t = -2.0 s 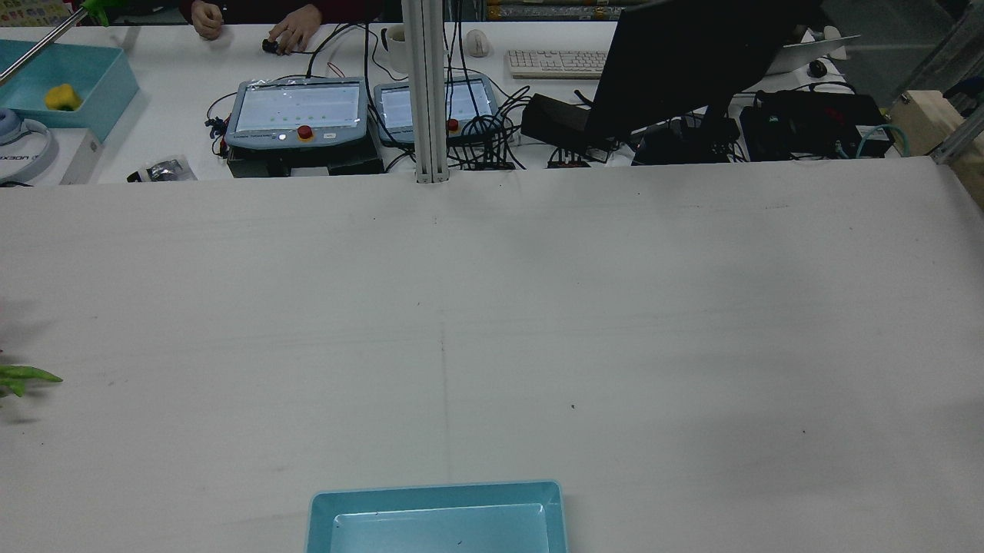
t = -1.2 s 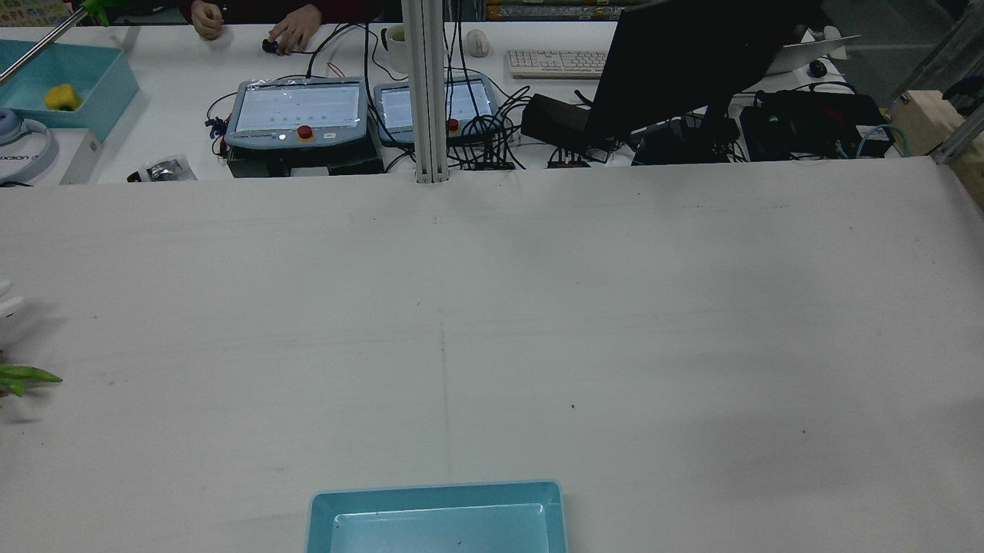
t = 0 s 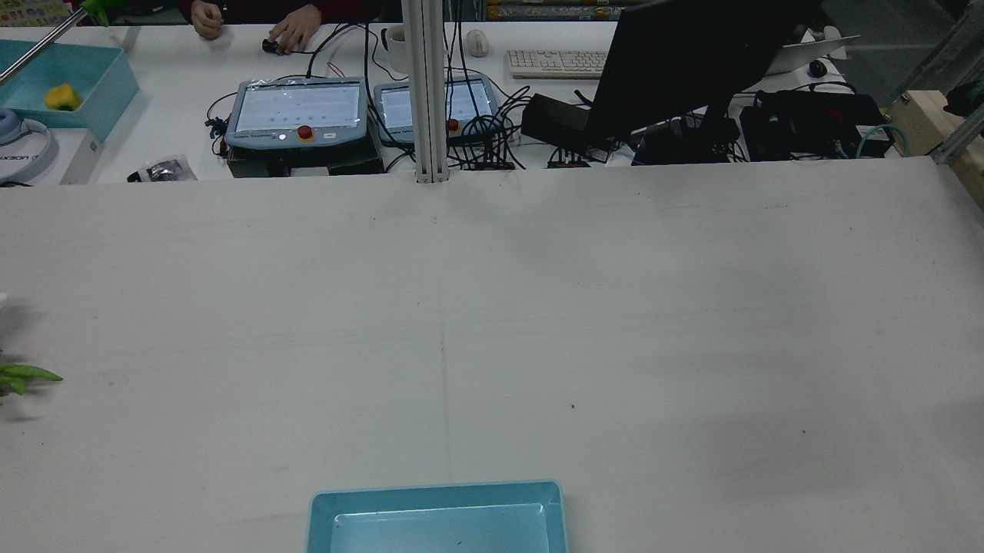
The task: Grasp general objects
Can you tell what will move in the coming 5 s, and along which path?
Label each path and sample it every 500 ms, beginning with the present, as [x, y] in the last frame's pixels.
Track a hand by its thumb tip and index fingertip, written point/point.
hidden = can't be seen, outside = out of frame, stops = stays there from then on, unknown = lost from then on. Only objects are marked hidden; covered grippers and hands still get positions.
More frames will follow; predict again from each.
pink dragon fruit with green leaves: [9, 378] [8, 369] [7, 367] [6, 364] [5, 336] [5, 312] [12, 311] [33, 340] [55, 395] [81, 429] [137, 456]
five-fingered robot hand: [0, 318]/[5, 298] outside outside outside outside outside outside [45, 290]/[67, 323] [77, 344]/[98, 376] [104, 372]/[131, 408] [153, 392]/[187, 432]

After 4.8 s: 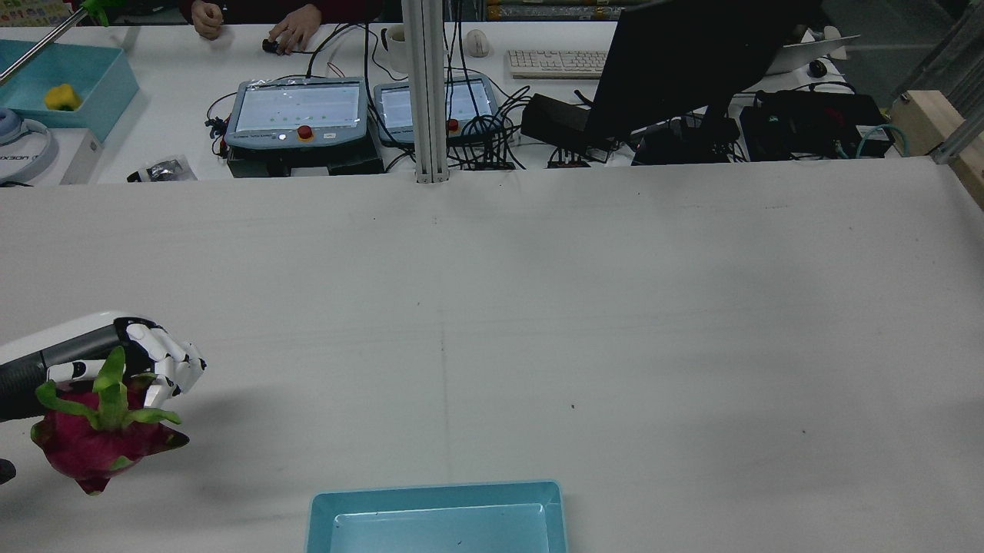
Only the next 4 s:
pink dragon fruit with green leaves: [100, 432] [183, 486] [266, 510] [348, 533] [407, 542] [421, 547] hidden hidden hidden
five-fingered robot hand: [117, 369]/[151, 409] [199, 420]/[234, 462] [288, 452]/[314, 496] [377, 485]/[395, 530] [439, 505]/[458, 539] [454, 514]/[473, 542] [431, 528]/[497, 504] [405, 543]/[521, 462] [389, 551]/[537, 436]

